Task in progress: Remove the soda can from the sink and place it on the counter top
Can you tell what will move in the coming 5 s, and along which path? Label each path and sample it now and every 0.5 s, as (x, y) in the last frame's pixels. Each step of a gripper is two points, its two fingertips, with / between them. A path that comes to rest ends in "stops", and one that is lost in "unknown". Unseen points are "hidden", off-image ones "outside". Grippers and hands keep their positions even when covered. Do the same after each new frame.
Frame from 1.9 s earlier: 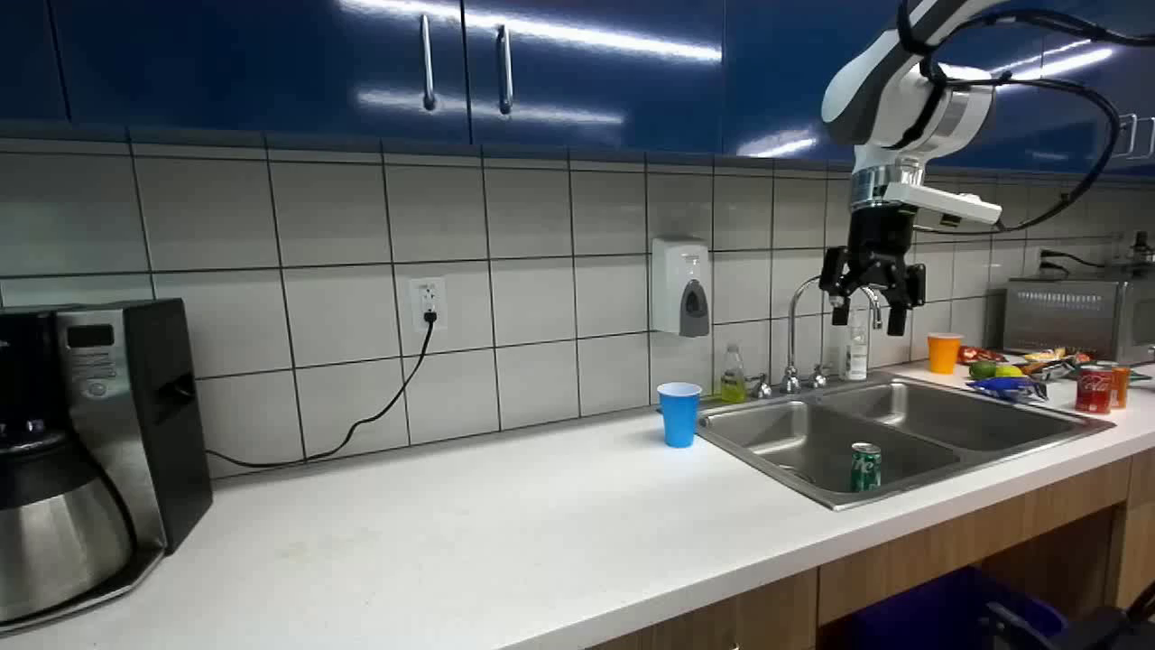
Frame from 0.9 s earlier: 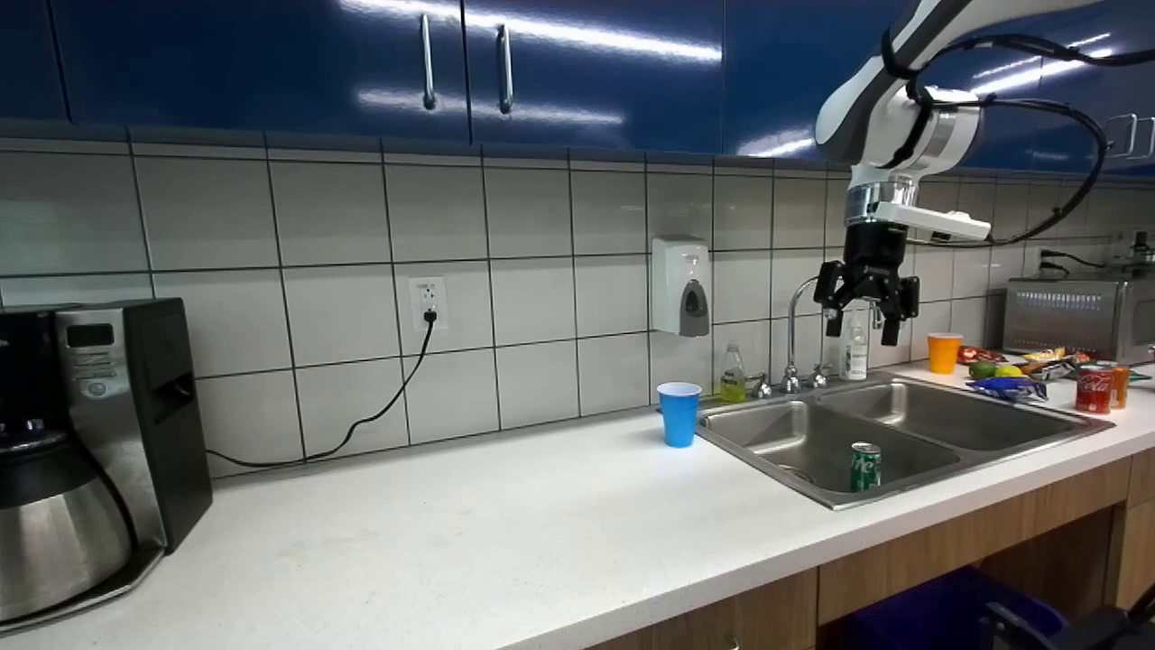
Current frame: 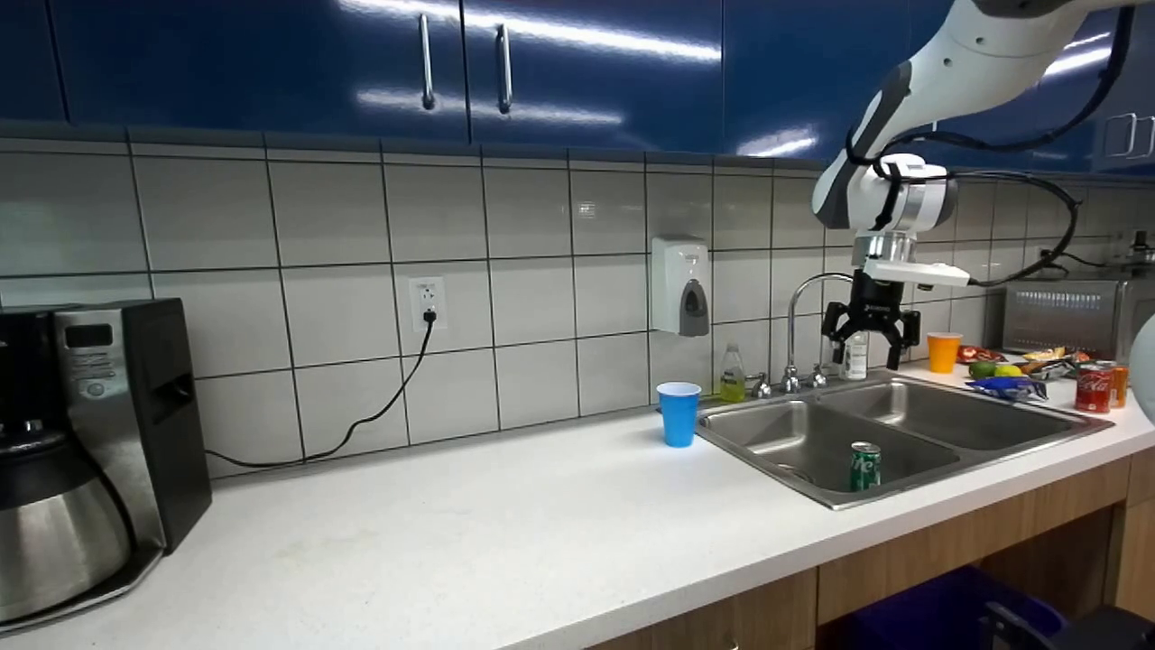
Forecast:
gripper: (891, 369)/(842, 365) (890, 387)/(842, 382) (890, 399)/(844, 396) (895, 409)/(850, 406) (893, 422)/(849, 420) (889, 439)/(846, 438) (893, 447)/(851, 447) (896, 455)/(854, 456) (895, 459)/(853, 460) (893, 464)/(855, 466) (886, 467)/(859, 468)

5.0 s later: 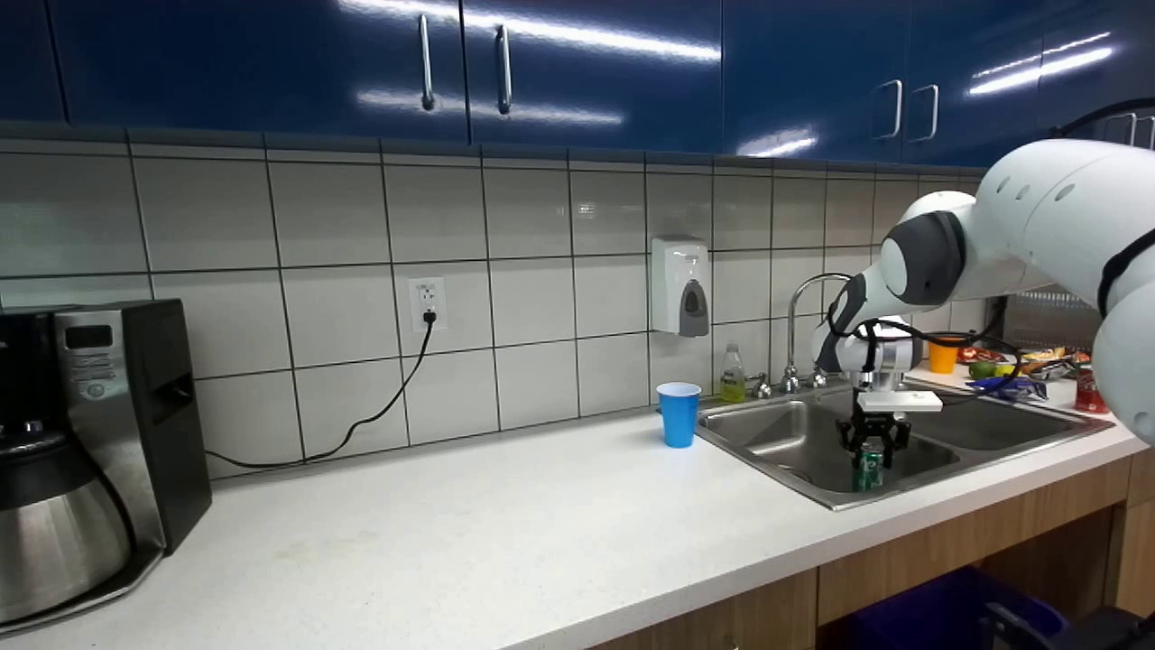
green soda can: (870, 469) (864, 466) (850, 455) (841, 430) (840, 415) (847, 414) (848, 407) (835, 415) (806, 432) (776, 450) (767, 461)
gripper: (886, 467)/(859, 468) (884, 466)/(856, 468) (868, 455)/(841, 456) (856, 427)/(830, 429) (857, 412)/(830, 414) (865, 410)/(838, 412) (869, 403)/(840, 406) (857, 408)/(829, 410) (827, 422)/(800, 426) (793, 442)/(768, 447) (783, 453)/(759, 460)

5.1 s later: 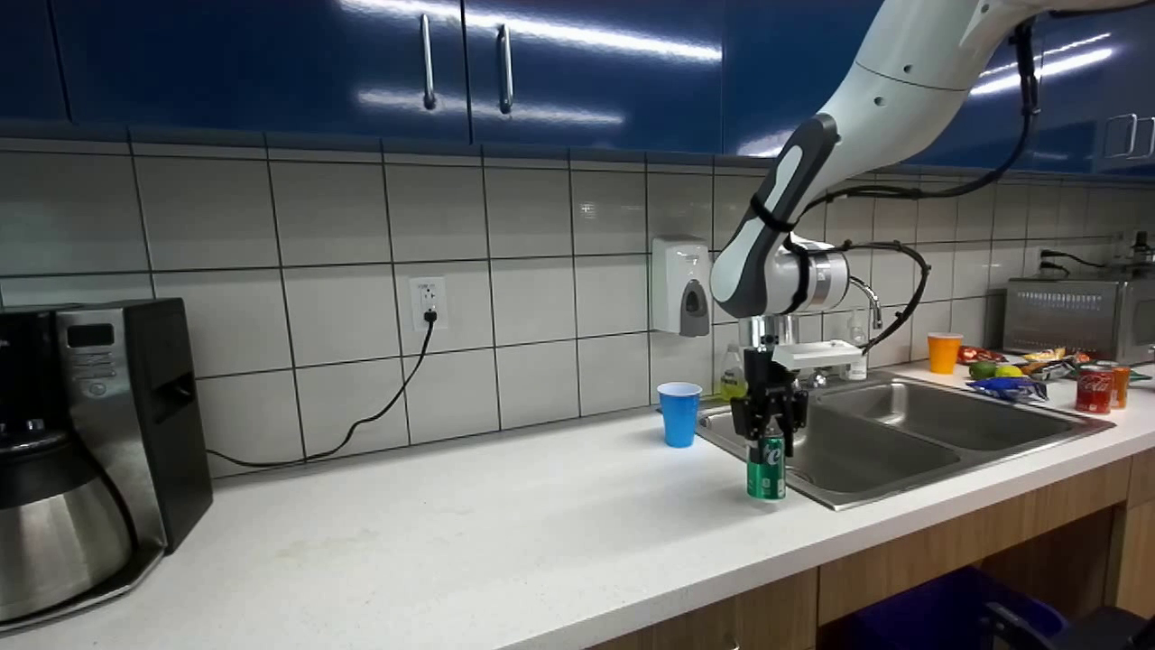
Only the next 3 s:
gripper: (784, 455)/(759, 462) (785, 463)/(760, 470) (789, 459)/(757, 468) (790, 449)/(753, 460) (790, 431)/(753, 441) (796, 419)/(759, 428) (814, 413)/(776, 422)

